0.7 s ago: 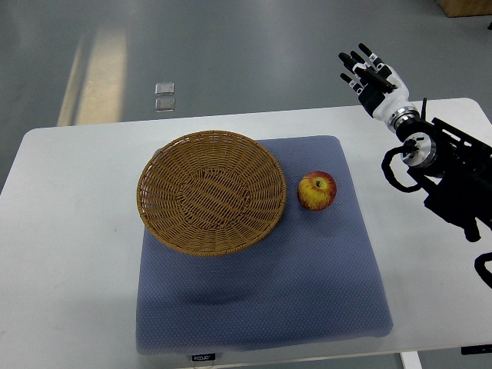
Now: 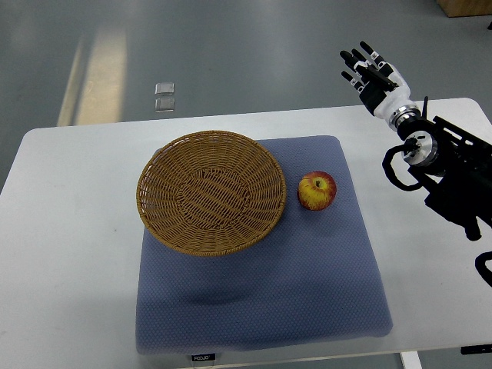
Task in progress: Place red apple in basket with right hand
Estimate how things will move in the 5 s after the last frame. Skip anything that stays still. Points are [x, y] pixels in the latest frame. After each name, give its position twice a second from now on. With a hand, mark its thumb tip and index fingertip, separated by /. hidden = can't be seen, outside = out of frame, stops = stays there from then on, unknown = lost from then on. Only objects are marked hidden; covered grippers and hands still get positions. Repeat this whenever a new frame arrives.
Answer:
red apple: [317, 191] [317, 191] [317, 191] [317, 191] [317, 191] [317, 191] [317, 191] [316, 192] [318, 173] [322, 141] [232, 137]
black and white robot hand: [342, 54]/[362, 44] [345, 46]/[365, 31] [342, 55]/[355, 33] [313, 130]/[294, 95] [305, 184]/[267, 144] [328, 203]/[287, 167] [333, 205]/[294, 169] [330, 206]/[297, 176] [330, 187]/[300, 161] [334, 155]/[304, 128] [246, 152]/[209, 125]

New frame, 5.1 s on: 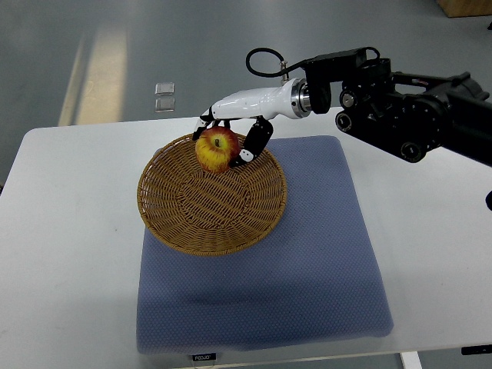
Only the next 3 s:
red apple: [218, 149] [210, 187] [211, 194] stops
black and white robot hand: [232, 164]/[194, 138] [224, 200]/[189, 175] [228, 204]/[185, 173] [227, 166]/[193, 122] [226, 128]/[201, 72] [280, 50]/[294, 13] [330, 45]/[347, 31]

